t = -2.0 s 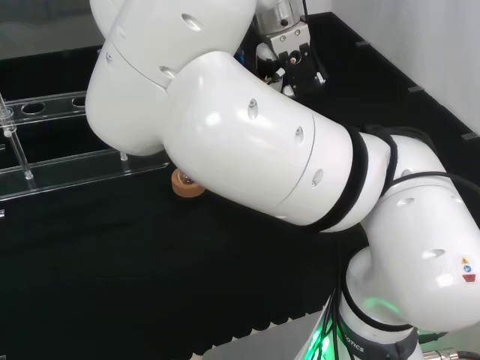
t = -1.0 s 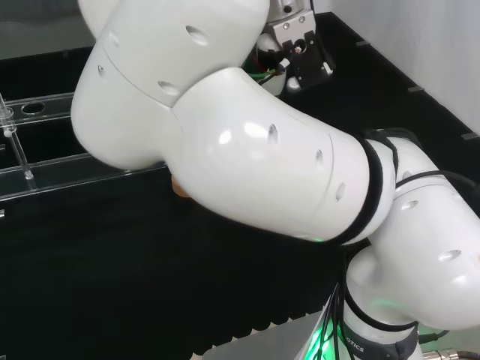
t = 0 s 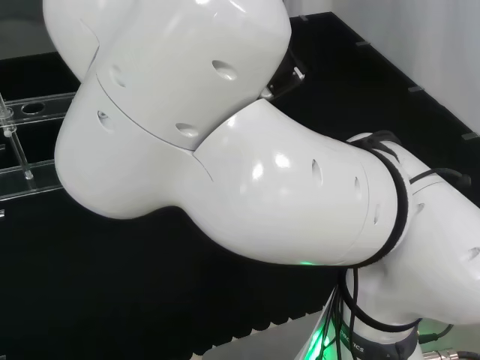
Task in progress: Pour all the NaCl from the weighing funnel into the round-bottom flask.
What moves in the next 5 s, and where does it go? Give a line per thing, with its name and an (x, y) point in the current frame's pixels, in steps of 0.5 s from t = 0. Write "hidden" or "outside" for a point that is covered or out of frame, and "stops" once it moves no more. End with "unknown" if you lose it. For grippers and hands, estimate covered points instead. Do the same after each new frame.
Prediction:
robot's hand: (239, 108) (236, 111) (230, 108) (231, 107) (230, 106) (227, 108) (226, 108) (223, 107) (222, 102) stops

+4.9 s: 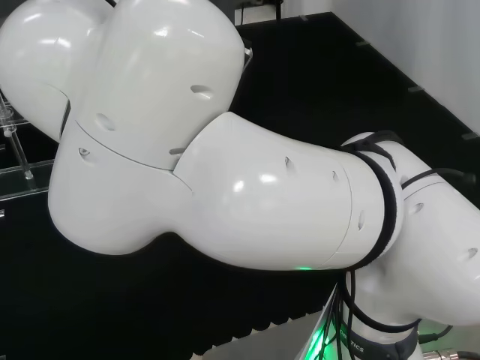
robot's hand: (220, 101) (221, 100) (222, 98) (221, 97) (221, 96) (222, 95) (219, 93) (219, 90) (216, 88) stops

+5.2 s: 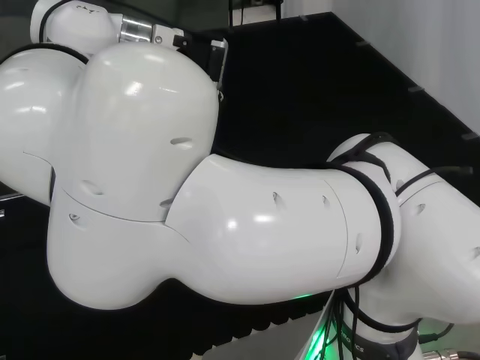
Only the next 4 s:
robot's hand: (214, 88) (213, 86) (213, 83) (213, 82) (213, 84) (213, 84) (211, 82) (207, 75) (206, 73)

